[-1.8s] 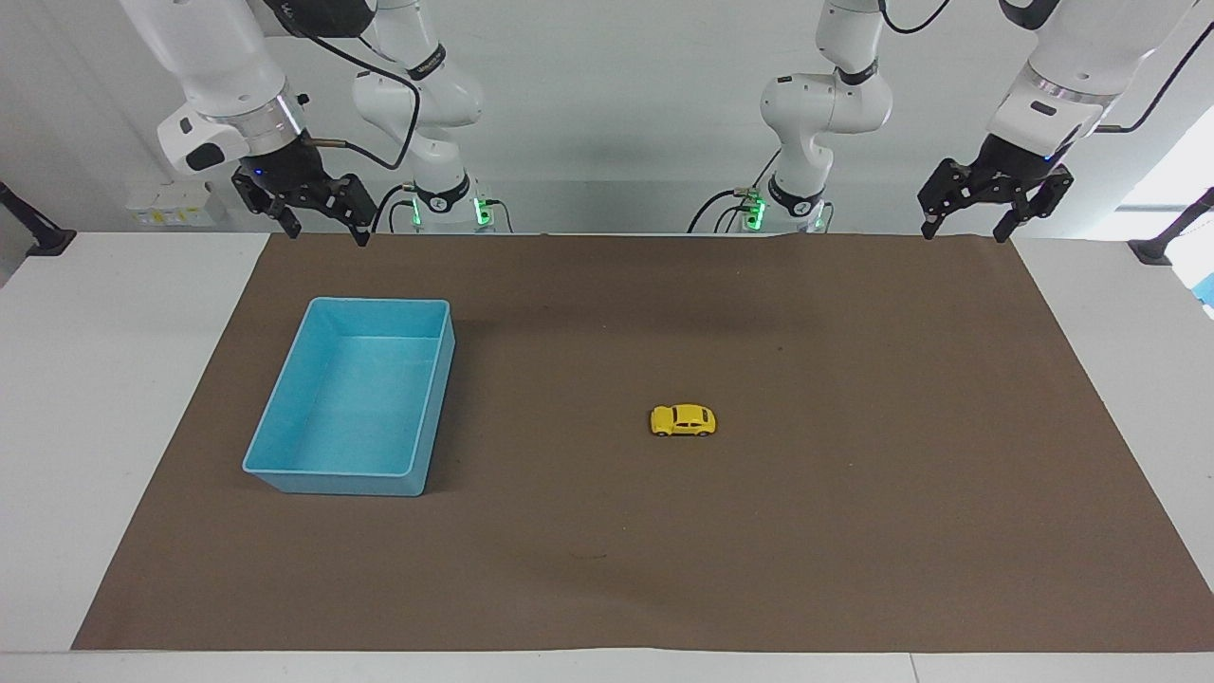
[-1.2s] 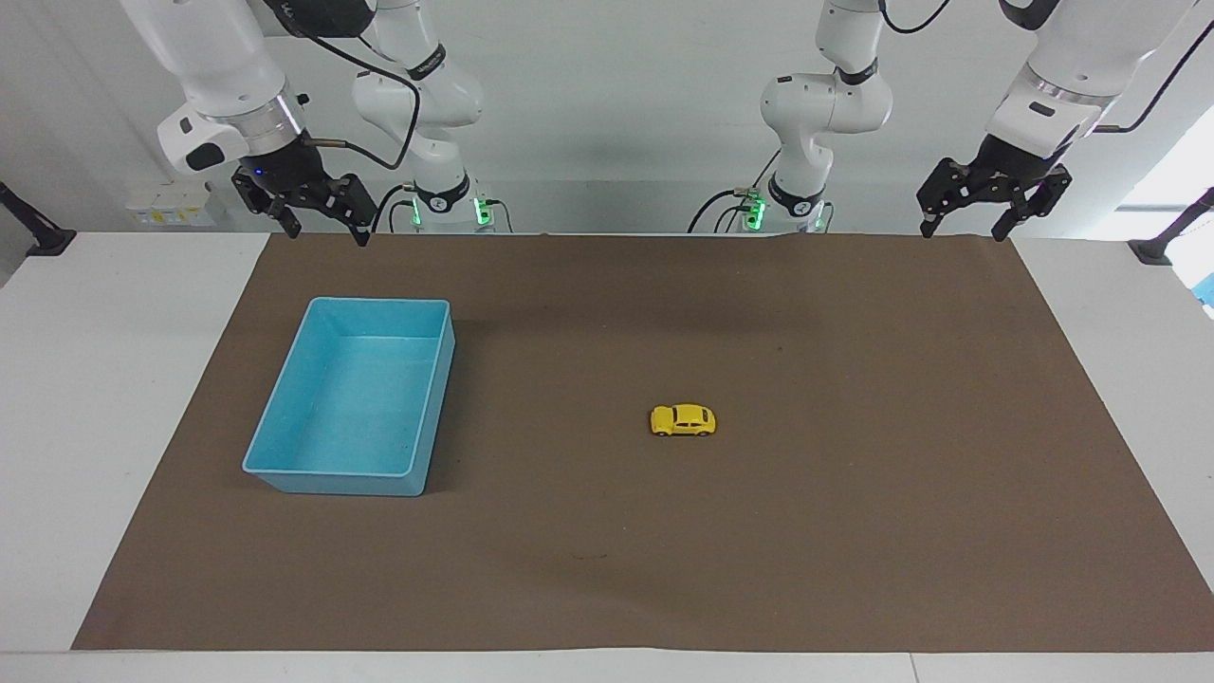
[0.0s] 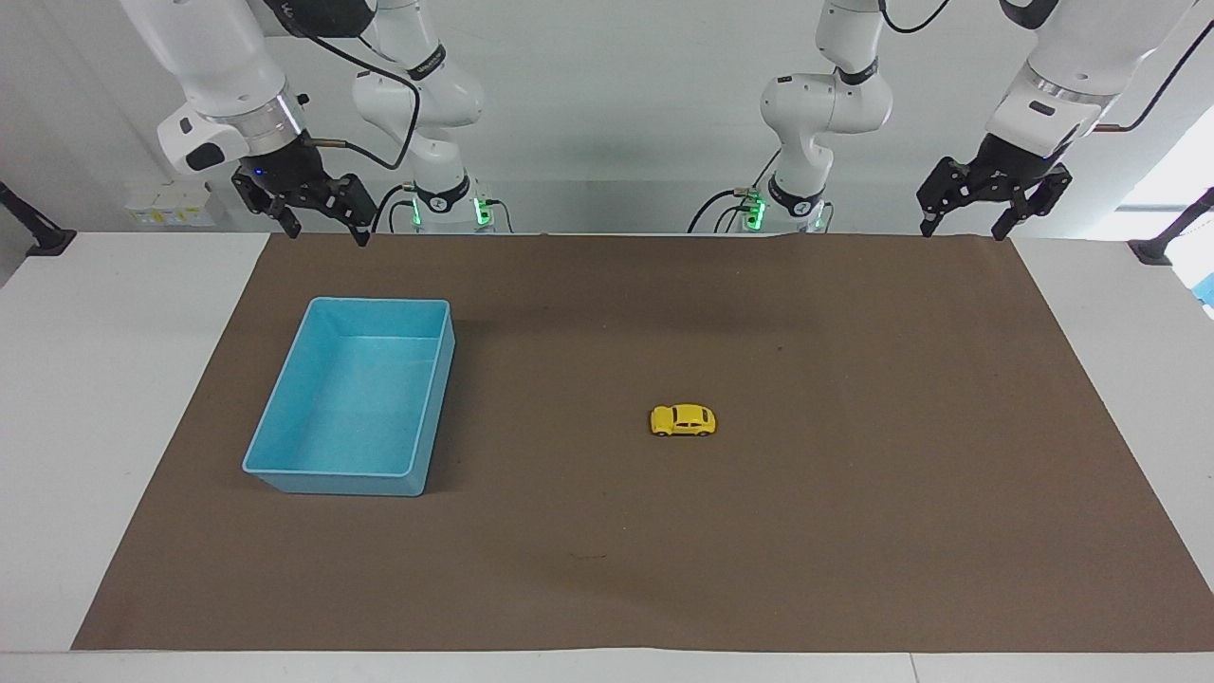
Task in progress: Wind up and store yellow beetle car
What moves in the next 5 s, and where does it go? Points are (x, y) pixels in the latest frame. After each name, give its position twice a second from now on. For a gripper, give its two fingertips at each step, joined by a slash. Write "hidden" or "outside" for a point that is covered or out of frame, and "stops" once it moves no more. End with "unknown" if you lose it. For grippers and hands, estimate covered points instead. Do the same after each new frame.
robot's left gripper: (931, 232)/(998, 233) (931, 232)/(997, 233) (930, 232)/(997, 234) (929, 234)/(994, 234) (923, 243)/(981, 233) (888, 273)/(926, 245) (845, 309)/(868, 273) (812, 353)/(812, 309) (742, 413)/(733, 367) (713, 428)/(704, 383) (698, 441)/(690, 396)

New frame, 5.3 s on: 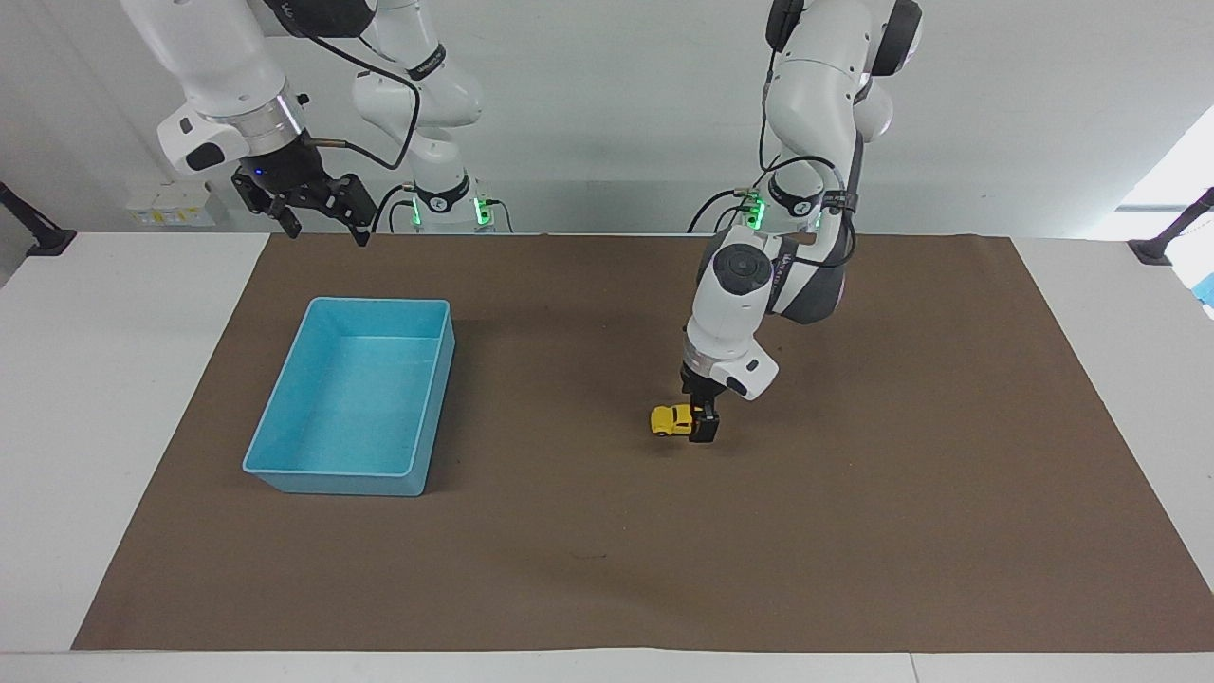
yellow toy beetle car: (683, 419) (683, 423) (686, 423) (729, 429) (753, 432) (711, 434) (589, 438) (478, 442) stops
robot's left gripper: (694, 435)/(690, 407) (693, 431)/(691, 412) (710, 434)/(707, 414) (741, 438)/(737, 418) (773, 441)/(767, 421) (792, 454)/(779, 407) (814, 451)/(797, 402) (818, 453)/(799, 404) (855, 448)/(829, 400) (914, 414)/(884, 368) (921, 385)/(915, 342)

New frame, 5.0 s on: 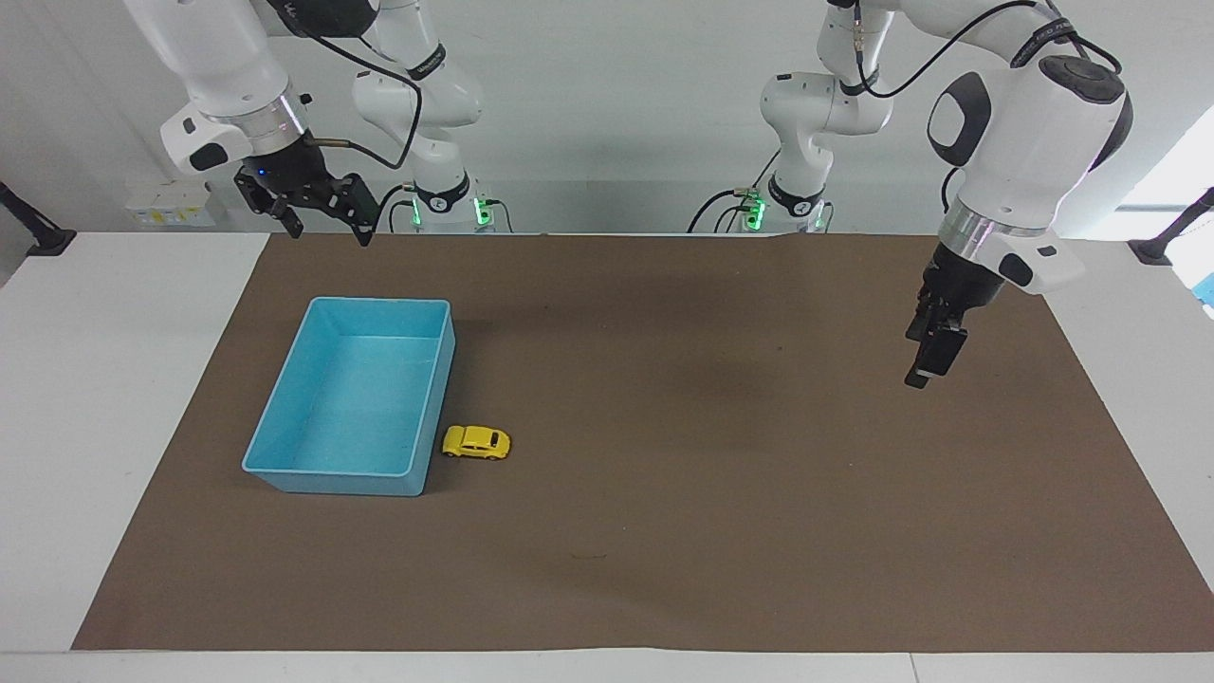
robot's left gripper: (919, 383)/(917, 340) (906, 357)/(940, 330) (918, 324)/(976, 315) (953, 271)/(1020, 272) (941, 247)/(1010, 250) (941, 251)/(1011, 254) (911, 249)/(979, 251) (912, 249)/(981, 251) stops
robot's right gripper: (299, 232)/(362, 240) (306, 233)/(370, 240) (338, 240)/(399, 253) (370, 249)/(422, 272) (396, 264)/(435, 299) (429, 287)/(449, 332) (456, 326)/(460, 376) (455, 338)/(449, 389) (464, 366)/(455, 415) (475, 390)/(465, 439) (480, 406)/(471, 453)

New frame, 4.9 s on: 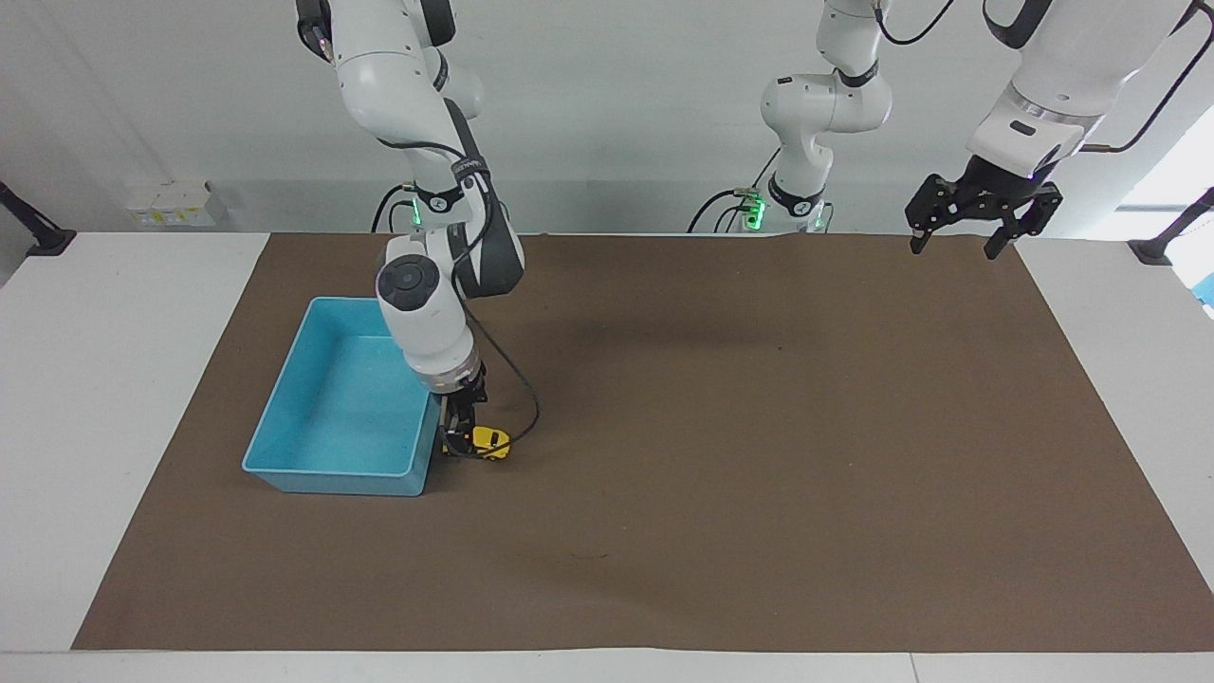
yellow toy beetle car: (476, 442) (476, 442) (476, 440) (482, 431) (489, 410) (487, 373) (464, 362) (428, 366) (394, 370) (353, 368) (342, 361)
robot's right gripper: (479, 404)/(470, 451) (480, 408)/(473, 455) (480, 421)/(477, 449) (486, 423)/(484, 446) (495, 406)/(495, 429) (491, 362)/(495, 384) (465, 350)/(475, 370) (422, 354)/(438, 371) (371, 354)/(391, 367) (334, 347)/(359, 354) (339, 348)/(364, 352)

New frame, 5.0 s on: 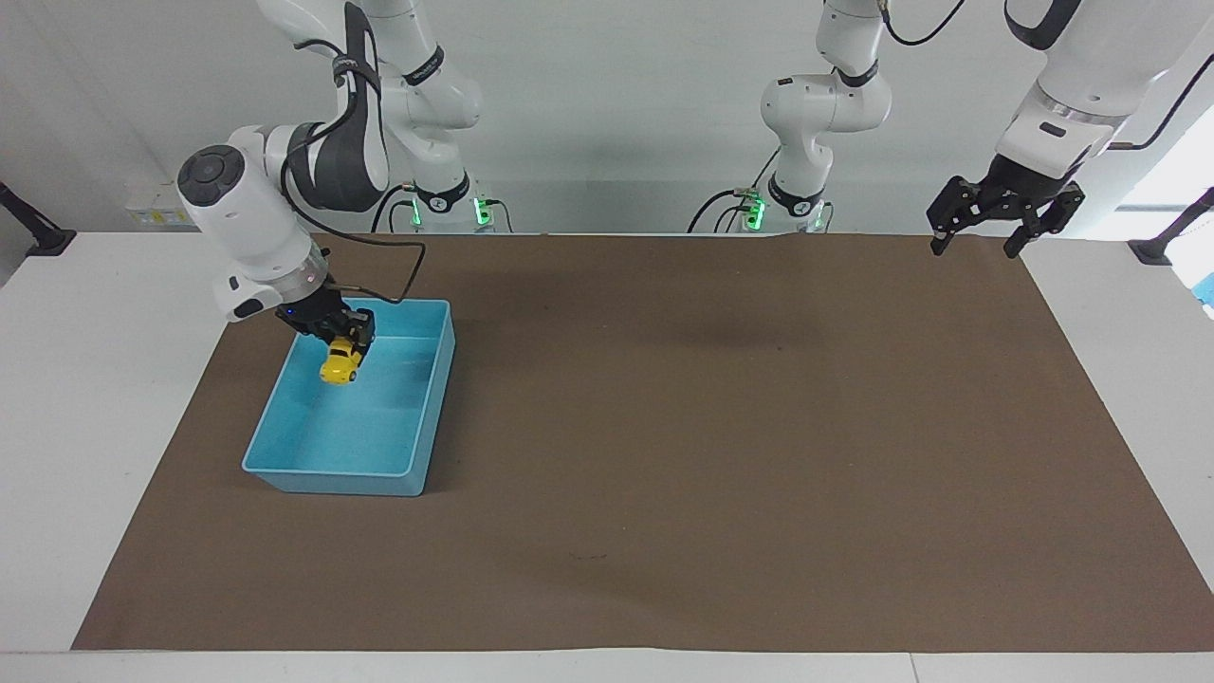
yellow toy beetle car: (341, 360) (355, 373) (365, 383) (374, 396) stops
robot's right gripper: (340, 350)/(365, 353) (354, 368)/(378, 369) (362, 382)/(386, 382) (366, 390)/(389, 390) (350, 387)/(399, 389) (330, 373)/(384, 374) (313, 348)/(371, 349) (300, 307)/(361, 311) (296, 271)/(359, 274) (305, 248)/(370, 249) (301, 236)/(368, 237)

